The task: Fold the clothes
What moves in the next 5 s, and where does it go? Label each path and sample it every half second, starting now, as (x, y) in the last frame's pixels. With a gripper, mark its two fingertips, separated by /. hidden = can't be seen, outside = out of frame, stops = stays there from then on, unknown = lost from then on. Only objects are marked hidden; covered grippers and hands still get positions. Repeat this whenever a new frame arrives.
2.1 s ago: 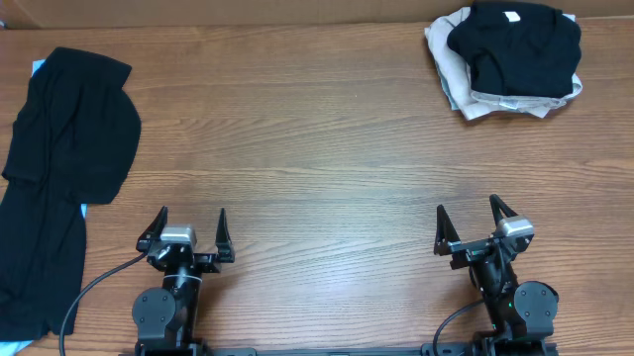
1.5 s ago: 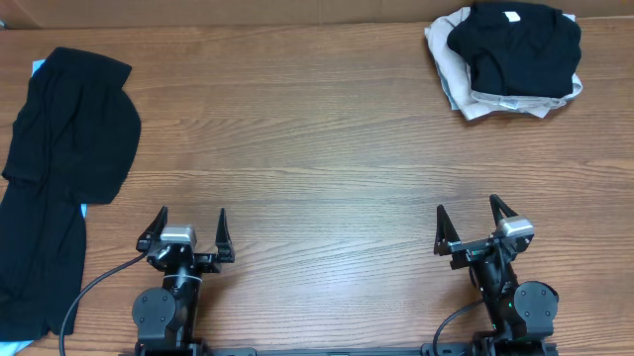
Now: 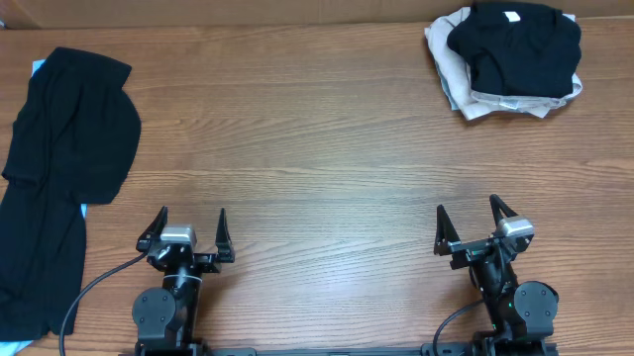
robot's left gripper: (166, 209)/(220, 209) (164, 210)/(218, 209) (163, 210)/(217, 209) (161, 205)/(216, 205) (148, 161)/(207, 161) (174, 133)/(224, 132) (156, 126)/(202, 120) (123, 104)/(165, 93) (112, 130)/(147, 121) (117, 136)/(142, 129) (127, 136)/(137, 134)
robot's right gripper: (440, 207)/(491, 197) (440, 207)/(491, 197) (442, 205)/(494, 193) (443, 206)/(496, 190) (439, 178)/(492, 160) (399, 117)/(435, 114) (358, 118)/(385, 121) (320, 133)/(364, 128) (328, 132)/(372, 128) stops

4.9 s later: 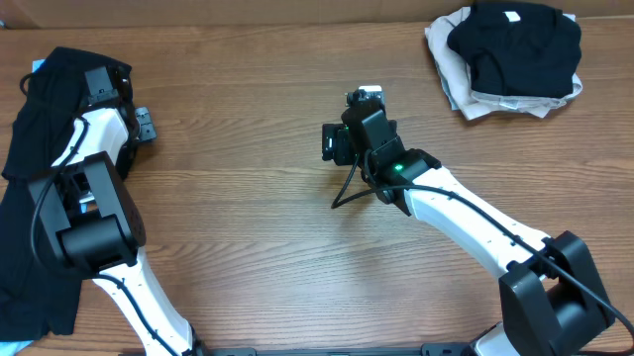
black t-shirt: (57, 186) (59, 186) (78, 190) (122, 173) (177, 149) (214, 146) (242, 149) (252, 156) (252, 156) (251, 157) (235, 158)
light blue t-shirt: (48, 204) (49, 204) (65, 208) (107, 202) (144, 193) (142, 190) (142, 184) (145, 178) (147, 178) (146, 178) (132, 187)
robot's left gripper: (125, 137)/(139, 133) (135, 137)/(135, 137) (137, 88)/(138, 88) (200, 42)/(200, 42) outside (269, 5)/(269, 5) (364, 69)/(365, 69) (315, 35)/(363, 54) (246, 47)/(256, 50) (249, 86)/(250, 86) (215, 86)/(215, 86)
robot's right gripper: (329, 132)/(372, 129) (330, 132)/(370, 129) (332, 132)/(372, 129) (359, 125)/(398, 127) (377, 115)/(415, 121) (404, 108)/(441, 120) (458, 113)/(493, 134) stops

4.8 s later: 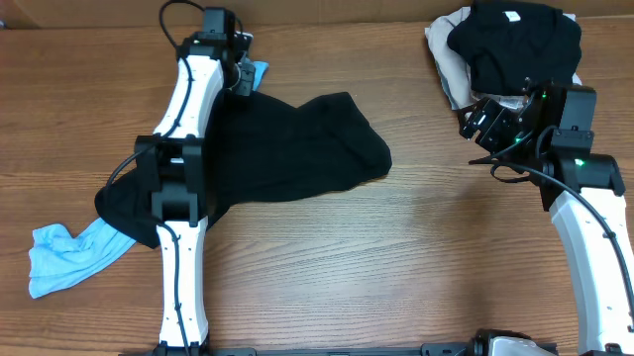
black t-shirt: (250, 157) (213, 158) (188, 156) (188, 156) (188, 156) (188, 156) (188, 156) (188, 156) (189, 156) (210, 160) (249, 166)
light blue t-shirt: (146, 179) (111, 198) (96, 206) stops
robot's left gripper: (234, 85)/(235, 86) (156, 94)/(158, 94) (85, 111)/(116, 102) (100, 70)/(144, 56) (240, 64)/(285, 70) (294, 100)/(332, 114) (302, 112)/(313, 116) (303, 120)/(303, 120) (300, 112)/(300, 112) (331, 85)/(331, 85) (384, 113)/(384, 113)
robot's right gripper: (460, 116)/(495, 138) (456, 118)/(491, 140) (412, 115)/(449, 130) (397, 106)/(434, 116) (415, 111)/(455, 127) (460, 119)/(496, 144) stops

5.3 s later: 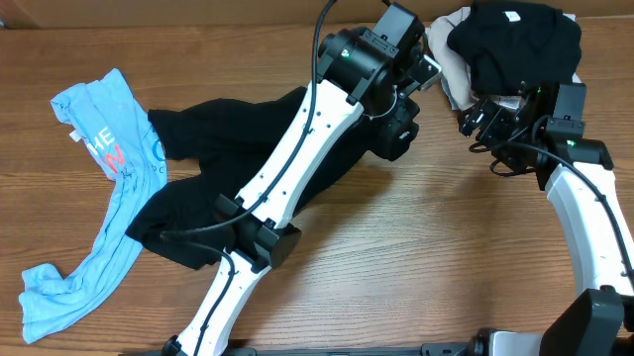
light blue t-shirt: (99, 206) (99, 206) (99, 206) (99, 206) (99, 206) (96, 205) (91, 204) (87, 203) (87, 203) (86, 202) (79, 201)
robot's left gripper: (395, 121)/(395, 121) (295, 95)/(338, 119) (186, 97)/(238, 96) (124, 150)/(177, 136) (132, 180)/(161, 166) (150, 186)/(150, 186) (93, 177)/(94, 176) (92, 167)/(92, 167) (115, 150)/(117, 148) (138, 164)/(138, 164) (125, 168)/(125, 168)

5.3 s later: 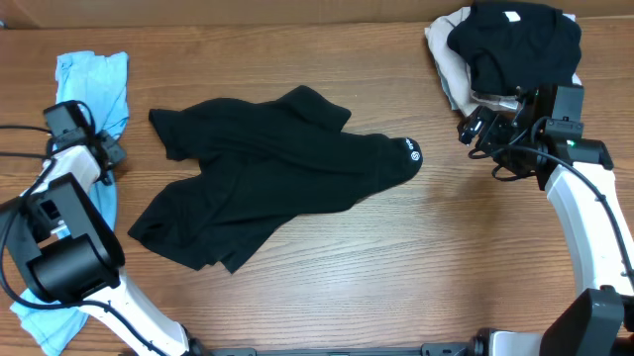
black t-shirt: (267, 170) (267, 170) (267, 170) (267, 170) (267, 170) (257, 163) (233, 148) (229, 144) (229, 143) (232, 142) (253, 139)
robot's left gripper: (100, 162)/(100, 162) (49, 178)/(75, 161) (111, 130)/(150, 110) (146, 117)/(183, 105) (163, 133)/(181, 126) (162, 76)/(162, 76) outside outside (196, 7)/(196, 7) (179, 17)/(179, 17) (170, 3)/(170, 3)
robot's right gripper: (459, 127)/(498, 149) (461, 123)/(500, 145) (459, 120)/(498, 140) (457, 125)/(496, 145) (457, 125)/(496, 145) (456, 128)/(496, 148) (436, 133)/(477, 149) (361, 119)/(398, 121) (349, 108)/(378, 105) (357, 121)/(358, 120) (435, 119)/(435, 119)

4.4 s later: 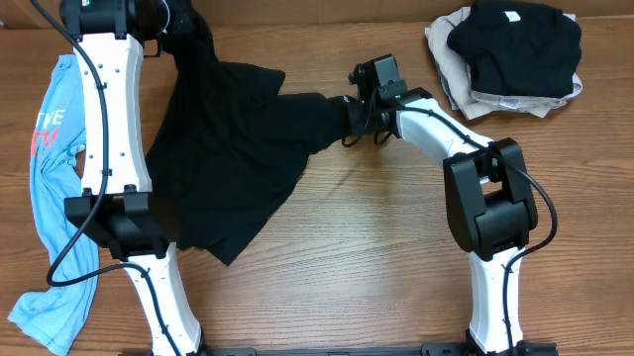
black t-shirt: (229, 143) (244, 138) (289, 139) (300, 145) (311, 150) (313, 151) (315, 154) (315, 154) (315, 154) (317, 152) (322, 142)
robot's left gripper: (182, 16)/(183, 16) (171, 7)/(171, 7) outside (194, 56)/(238, 50) (192, 79)/(246, 83) (231, 161)/(281, 171) (243, 209)/(280, 223) (254, 225)/(276, 237) (263, 234)/(267, 236) (261, 234)/(261, 234) (250, 191)/(250, 191)
robot's right gripper: (350, 119)/(363, 116) (415, 121)/(415, 121) (464, 147)/(464, 147) (477, 135)/(480, 136) (474, 133)/(478, 134) (471, 132)/(475, 134) (470, 132)/(476, 135) (467, 131)/(478, 136) (458, 128)/(488, 139) (456, 127)/(489, 140) (439, 159)/(469, 172)

